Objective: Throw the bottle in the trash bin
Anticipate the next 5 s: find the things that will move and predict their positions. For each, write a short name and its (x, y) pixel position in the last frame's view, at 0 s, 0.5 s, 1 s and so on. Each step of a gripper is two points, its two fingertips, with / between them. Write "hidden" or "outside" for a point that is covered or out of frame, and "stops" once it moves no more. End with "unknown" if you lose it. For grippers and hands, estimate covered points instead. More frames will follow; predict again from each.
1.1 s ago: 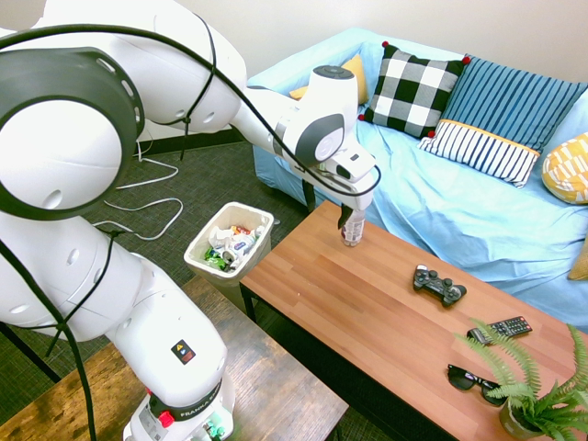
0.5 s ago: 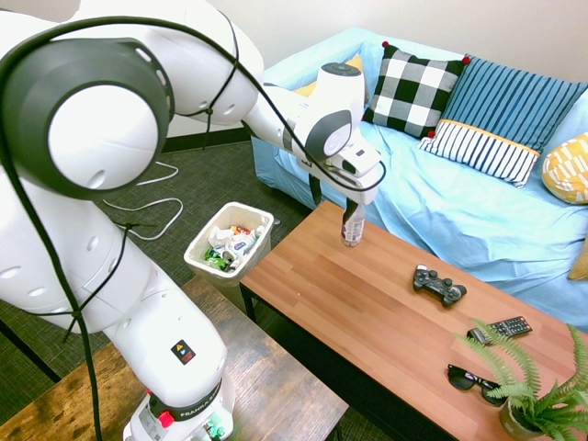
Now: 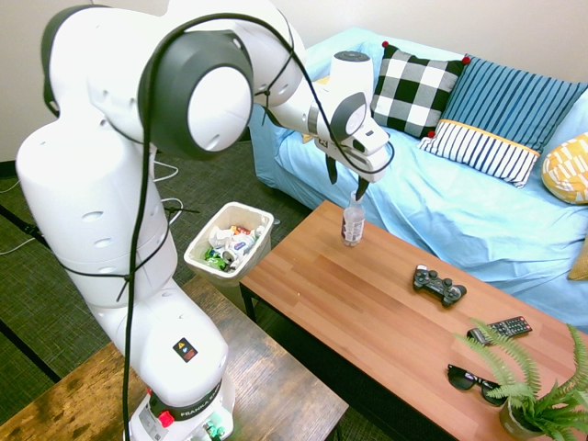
clear plastic bottle: (353, 221) (353, 221) (353, 221) (353, 221) (353, 221) (353, 215) (285, 187) (242, 203) (225, 227) (232, 226) (250, 212)
gripper: (360, 196)/(338, 181) (370, 197)/(350, 182) (367, 204)/(347, 190) (368, 209)/(349, 195) (365, 205)/(352, 195) (360, 194)/(353, 189) (288, 150)/(280, 147) (237, 177)/(229, 175) (224, 202)/(217, 200) (232, 202)/(225, 201) (236, 197)/(225, 195)

